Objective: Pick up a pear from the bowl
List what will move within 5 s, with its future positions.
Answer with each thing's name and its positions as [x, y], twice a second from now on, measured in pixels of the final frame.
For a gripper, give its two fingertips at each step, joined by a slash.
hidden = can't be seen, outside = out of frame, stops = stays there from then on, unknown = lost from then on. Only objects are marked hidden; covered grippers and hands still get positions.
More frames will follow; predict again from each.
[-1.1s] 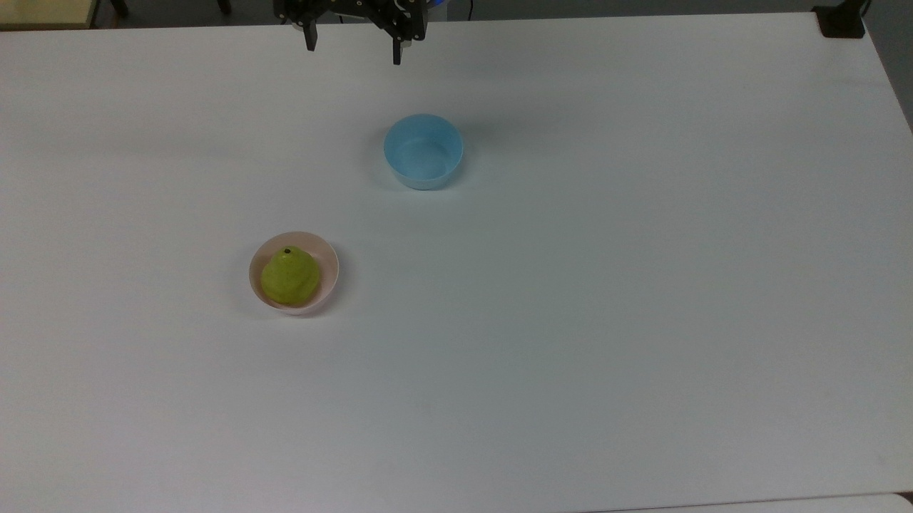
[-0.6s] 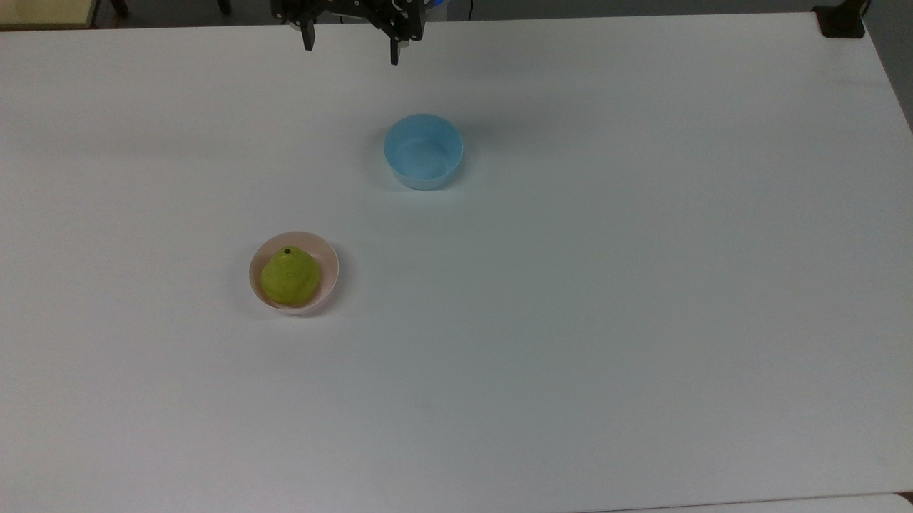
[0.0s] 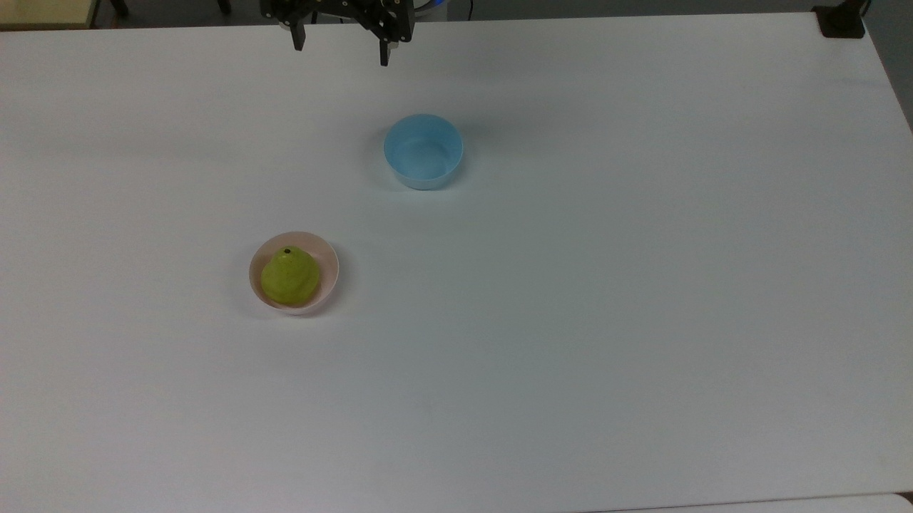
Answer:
green pear: [290, 275] [290, 275] [290, 275] [290, 275] [290, 275] [290, 275] [290, 275] [290, 277] [283, 278] [268, 258] [201, 251]
gripper: [302, 46]/[379, 59] [270, 95]/[347, 110] [234, 156]/[307, 171] [228, 214]/[297, 228] [248, 249]/[309, 259] [261, 263]/[318, 271] [263, 268]/[318, 275] [267, 272]/[312, 278] [260, 272]/[307, 278] [245, 252]/[295, 259] [180, 244]/[229, 252]

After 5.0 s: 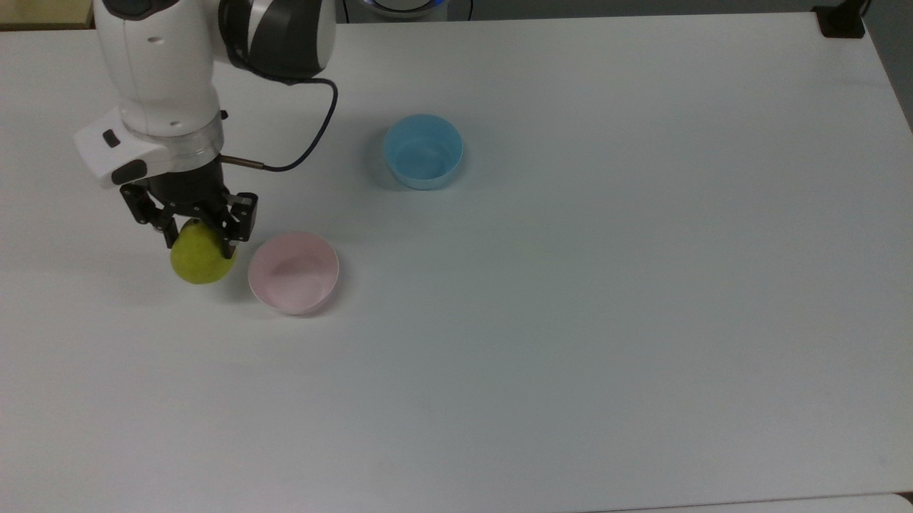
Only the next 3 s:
green pear: [201, 251] [179, 279] [173, 299] stops
gripper: [180, 244]/[229, 252] [155, 273]/[202, 282] [149, 292]/[195, 300] [129, 286]/[192, 298] [189, 230]/[262, 244] [265, 119]/[344, 130] [310, 53]/[389, 68]

